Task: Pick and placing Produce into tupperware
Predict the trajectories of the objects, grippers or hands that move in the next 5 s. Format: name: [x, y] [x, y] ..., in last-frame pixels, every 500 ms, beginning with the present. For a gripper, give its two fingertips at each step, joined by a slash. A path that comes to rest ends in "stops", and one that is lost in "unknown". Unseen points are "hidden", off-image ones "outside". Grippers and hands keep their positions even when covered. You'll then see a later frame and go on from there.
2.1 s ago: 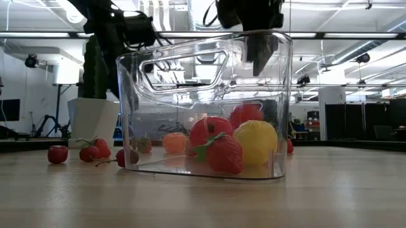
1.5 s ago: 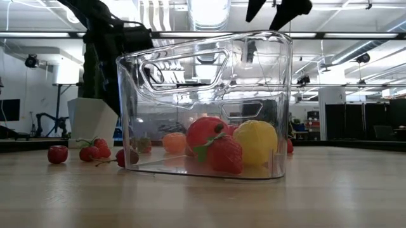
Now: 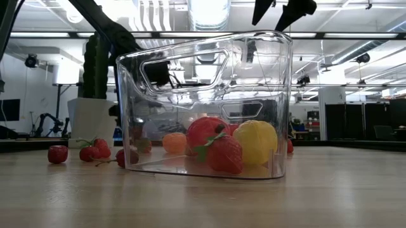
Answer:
small red berry: [136, 139] [157, 94] [177, 50] [204, 25] [235, 47] hidden hidden hidden hidden hidden hidden
robot's left gripper: [134, 142]/[137, 144] [155, 105]/[159, 104] [169, 57]/[173, 50] [201, 33]/[205, 18] [234, 65]/[244, 38] [195, 54]/[202, 18] [114, 92]/[106, 83] [91, 134]/[99, 134] [96, 144]/[106, 146] [95, 149]/[104, 150] [88, 155]/[95, 156]
robot's right gripper: [255, 26]/[274, 35] [253, 26]/[275, 36] outside/[286, 12] outside outside outside [307, 2]/[319, 20] [312, 27]/[327, 39] stops

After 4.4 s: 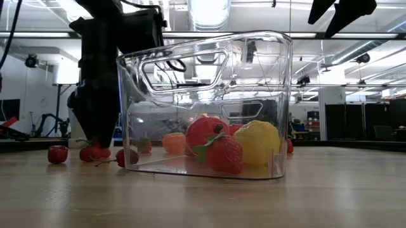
small strawberry: [100, 148] [100, 148] [104, 148] hidden [240, 6] hidden hidden hidden hidden hidden hidden
robot's left gripper: [96, 148]/[106, 149] [87, 155]/[95, 156] [98, 154]/[102, 154] [181, 54]/[187, 43] [240, 19]/outside [224, 87]/[246, 59] [183, 74]/[200, 49] [153, 57]/[166, 45] [135, 80]/[146, 71] [130, 84]/[141, 75] [131, 81]/[146, 68]
robot's right gripper: [310, 25]/[325, 38] [310, 26]/[325, 38] [310, 26]/[324, 38] [310, 26]/[324, 38] [312, 26]/[324, 38] [312, 28]/[322, 39] [291, 20]/[306, 38] [288, 85]/[310, 90] [283, 128]/[291, 128] [288, 150]/[293, 148] [272, 141]/[278, 141]

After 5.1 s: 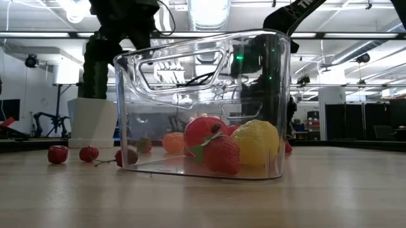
small strawberry: [285, 147] [284, 147] [284, 147] hidden hidden hidden hidden hidden [240, 66] [239, 78] [238, 99]
robot's left gripper: [135, 78]/[151, 64] [151, 70]/[168, 52] [151, 70]/[168, 52] [149, 75]/[165, 57] [148, 75]/[165, 58] [148, 75]/[165, 58] [148, 75]/[165, 58] [147, 75]/[165, 58] [147, 76]/[165, 59] [145, 76]/[162, 59] [142, 77]/[156, 60]
robot's right gripper: [273, 141]/[278, 140] [282, 144]/[284, 143] [281, 143]/[282, 142] [269, 121]/[270, 121] [249, 130]/[256, 129] [247, 144]/[253, 144] [245, 145]/[251, 145] [248, 146]/[251, 146] [245, 97]/[249, 101] [227, 36]/[229, 49] [244, 20]/[246, 38]

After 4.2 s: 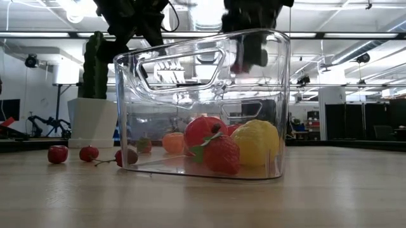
small strawberry: [240, 66] [239, 87] [237, 107] [236, 120] hidden hidden hidden hidden hidden hidden hidden
red cherry: [58, 155] [58, 155] [58, 155] [58, 155] [60, 154] [67, 153] [66, 153] [71, 153] [106, 127] [157, 85] [208, 44]
robot's left gripper: [147, 76]/[165, 59] [143, 77]/[160, 59] [139, 82]/[151, 66] [121, 94]/[127, 79] [58, 122]/[29, 114] [61, 152]/[31, 161] [63, 155]/[48, 160] [74, 154]/[63, 159] [79, 155]/[74, 157] [120, 80]/[118, 80] [217, 39]/[218, 32]
robot's right gripper: [235, 67]/[238, 74] [232, 27]/[233, 42] [244, 35]/[247, 51] [227, 58]/[240, 73] [228, 45]/[238, 57] [230, 47]/[236, 57] [230, 47]/[236, 57] [231, 49]/[236, 59] [231, 51]/[237, 60] [230, 34]/[237, 45] [269, 32]/[274, 40]

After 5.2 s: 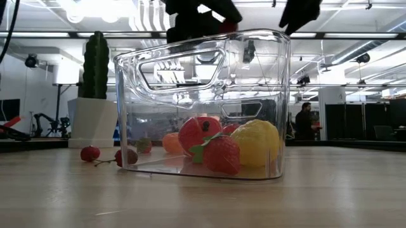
pale orange peach: hidden hidden hidden hidden hidden hidden hidden hidden hidden [238, 47] [251, 47]
robot's left gripper: [234, 34]/[238, 20] [157, 63]/[162, 45] [103, 113]/[98, 114] [97, 116]/[94, 115] [88, 101]/[88, 97] [76, 109]/[75, 107] [75, 113]/[73, 112] [76, 115]/[74, 114] [76, 115]/[74, 114] [84, 112]/[83, 110] [79, 118]/[85, 113]
robot's right gripper: [280, 29]/[285, 37] [296, 36]/[298, 44] [297, 36]/[299, 44] [277, 67]/[286, 73] [239, 115]/[250, 117] [228, 129]/[241, 130] [227, 139]/[243, 140] [226, 142]/[240, 143] [229, 138]/[239, 139] [230, 33]/[233, 52] [257, 21]/[247, 47]

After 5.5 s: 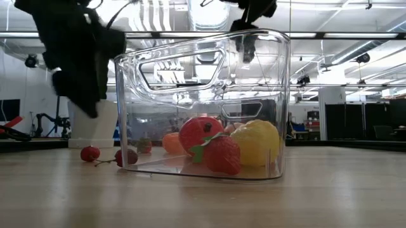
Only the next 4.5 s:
red cherry: [90, 154] [90, 154] [90, 154] [90, 154] [101, 126] [174, 14] [224, 126] [171, 153] stops
robot's left gripper: [95, 116]/[97, 103] [101, 136]/[82, 137] [98, 150]/[79, 155] [96, 155]/[87, 157] [105, 131]/[100, 131] [179, 19]/[178, 10] [217, 22]/outside [122, 65]/[116, 52] [117, 119]/[109, 115] [132, 143]/[121, 142]
robot's right gripper: [251, 23]/[239, 52] [248, 22]/[242, 39] [245, 31]/[242, 46] [241, 30]/[239, 45] [242, 29]/[240, 45] [254, 15]/[255, 28] [270, 9]/[269, 24] [273, 20]/[272, 33] [272, 33]/[275, 38] [272, 36]/[277, 41]

